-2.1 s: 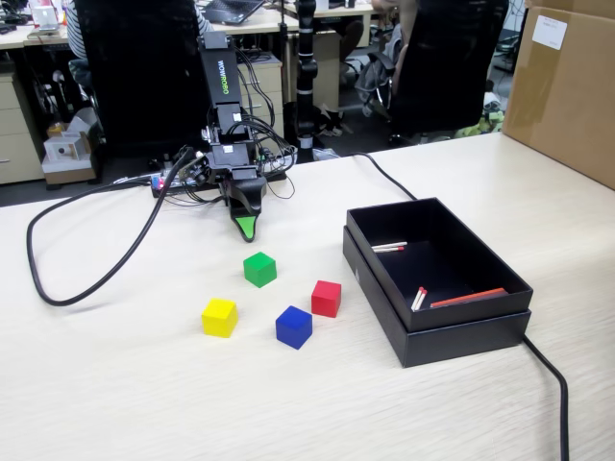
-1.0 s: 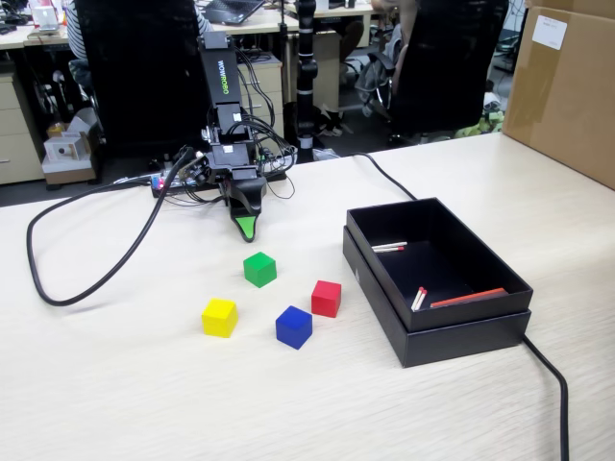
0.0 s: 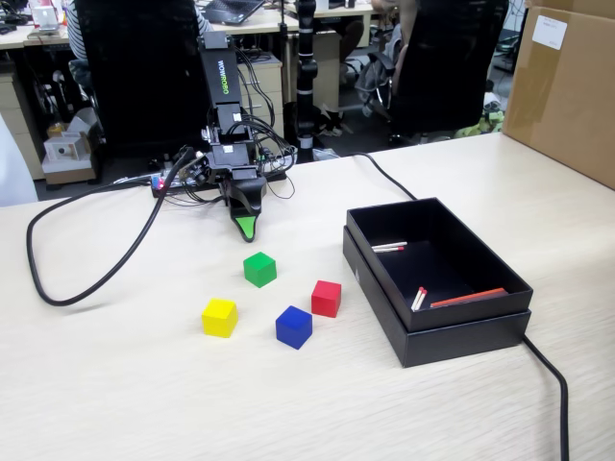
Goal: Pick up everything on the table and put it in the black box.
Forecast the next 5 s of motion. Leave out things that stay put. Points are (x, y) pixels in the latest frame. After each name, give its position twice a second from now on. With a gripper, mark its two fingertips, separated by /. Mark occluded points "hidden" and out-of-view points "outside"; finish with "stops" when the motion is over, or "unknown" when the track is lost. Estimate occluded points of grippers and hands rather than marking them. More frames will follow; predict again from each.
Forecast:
green cube: (259, 269) (259, 269) (259, 269) (259, 264) (257, 256) (303, 209) (394, 190) (409, 238) (416, 255) stops
black robot gripper: (249, 241)/(255, 215) (247, 237)/(257, 228) (246, 234)/(260, 240) (247, 238)/(263, 251) (250, 247)/(265, 260) (298, 214)/(316, 222) (387, 193)/(412, 200) (396, 230)/(426, 233) (361, 210)/(390, 204) (268, 208)/(276, 212) (208, 274)/(202, 295)

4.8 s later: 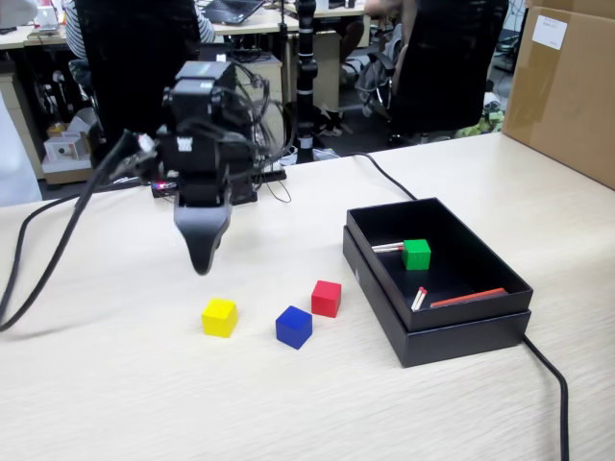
yellow cube: (220, 318) (220, 318) (235, 303) (310, 229) (368, 232) (388, 260) stops
blue cube: (294, 327) (294, 327) (294, 327) (294, 327) (294, 327) (294, 327) (294, 327) (294, 327) (314, 282) (335, 238) (370, 225)
black robot gripper: (207, 255)/(202, 274) (211, 297)/(204, 321) (233, 304)/(229, 324) (304, 232)/(316, 246) (361, 233)/(381, 248) (379, 242)/(406, 253) (338, 253)/(368, 263) (269, 284)/(301, 299) (294, 261)/(323, 273) (319, 239)/(345, 247) (356, 231)/(384, 237)

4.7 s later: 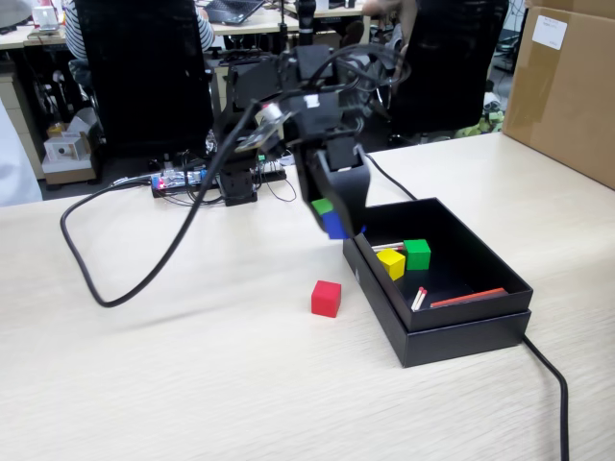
blue cube: (343, 220) (388, 228) (416, 234) stops
red cube: (326, 299) (326, 299) (326, 299) (326, 299) (326, 299) (326, 299) (337, 266) (351, 224) (402, 228) (388, 245) (388, 246)
black robot gripper: (329, 230)/(354, 236) (375, 231)/(403, 238) (380, 234)/(412, 240) (324, 239)/(359, 241) (301, 276)/(333, 297) (313, 288)/(342, 313) (327, 264)/(356, 282) (342, 230)/(370, 239) (391, 231)/(423, 241) (380, 247)/(406, 262) (362, 183)/(403, 168)

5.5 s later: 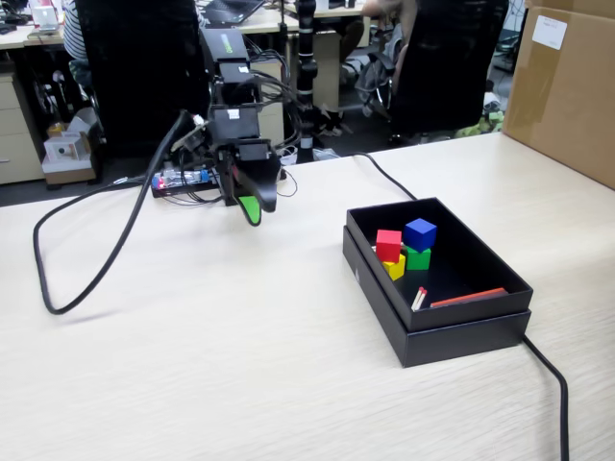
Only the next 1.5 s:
black robot gripper: (256, 226)/(270, 211) (256, 218)/(262, 206) (259, 238)/(265, 219) (259, 240)/(264, 216)

